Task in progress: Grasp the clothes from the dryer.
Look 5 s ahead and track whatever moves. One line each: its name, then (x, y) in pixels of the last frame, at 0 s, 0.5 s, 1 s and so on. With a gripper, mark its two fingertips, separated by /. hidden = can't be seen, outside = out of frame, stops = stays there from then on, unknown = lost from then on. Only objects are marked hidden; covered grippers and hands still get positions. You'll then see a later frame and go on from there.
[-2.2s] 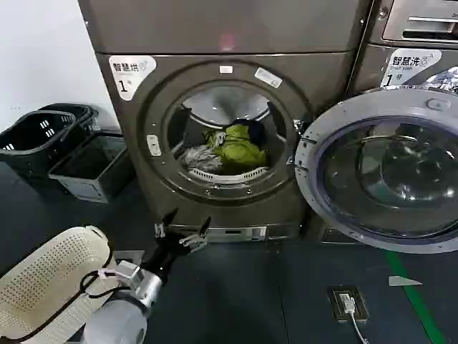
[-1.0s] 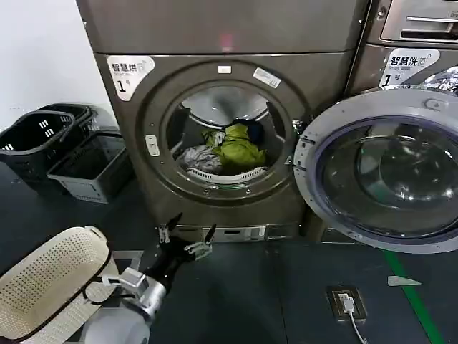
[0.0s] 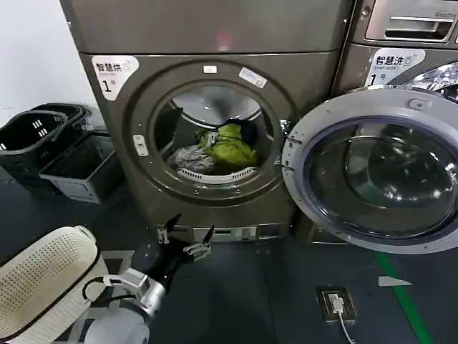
light gray garment with red detail: (191, 160) (184, 160) (177, 160) (172, 161) (171, 161) (170, 164) (169, 167) (168, 171) (167, 176) (165, 182) (164, 188)
robot gripper: (181, 213)/(214, 225) (180, 212)/(214, 224) (181, 213)/(215, 224) (180, 213)/(214, 224) (179, 213)/(213, 225) (171, 213)/(206, 224) (164, 214)/(199, 223) (159, 214)/(195, 222) stops

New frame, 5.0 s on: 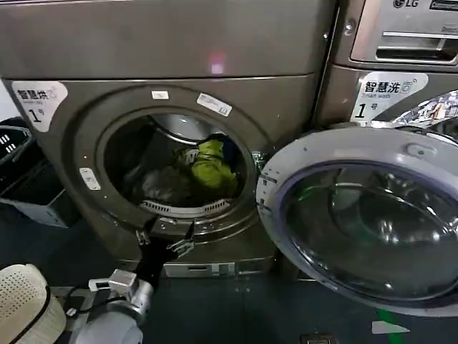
light gray garment with red detail: (164, 188) (162, 195) (161, 203) (157, 213) (153, 223) (150, 227) (149, 230) stops
robot gripper: (157, 214)/(194, 221) (157, 214)/(193, 221) (157, 214)/(192, 221) (157, 214)/(192, 222) (157, 215)/(192, 223) (153, 200)/(188, 211) (149, 181)/(182, 196) (154, 176)/(178, 196) (151, 187)/(176, 204) (149, 197)/(175, 212) (142, 203)/(168, 218)

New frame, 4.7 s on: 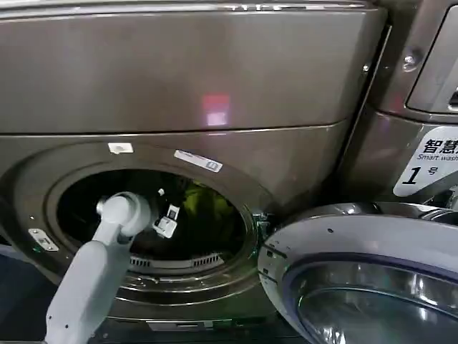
light gray garment with red detail: (148, 231) (148, 231) (148, 231) (148, 231) (148, 231) (144, 232) (143, 232) (147, 230) (154, 228) (173, 220) (188, 211)
robot gripper: (148, 201)/(174, 215) (141, 205)/(167, 220) (147, 207)/(172, 224) (147, 215)/(171, 233) (142, 222)/(165, 237) (141, 226)/(155, 235) (142, 228)/(147, 230) (143, 226)/(147, 229) (148, 222)/(152, 225) (164, 214)/(168, 217) (179, 196)/(183, 199)

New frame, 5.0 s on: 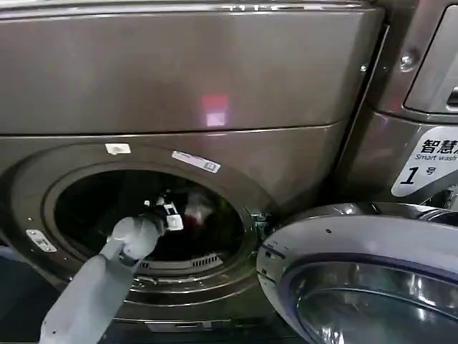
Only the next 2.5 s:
light gray garment with red detail: (188, 211) (193, 201) (185, 200) (179, 206) (176, 208) (175, 208)
robot gripper: (179, 196)/(183, 199) (180, 178)/(185, 181) (164, 180)/(168, 181) (155, 192)/(159, 193) (150, 196)/(154, 197) (149, 196)/(153, 197)

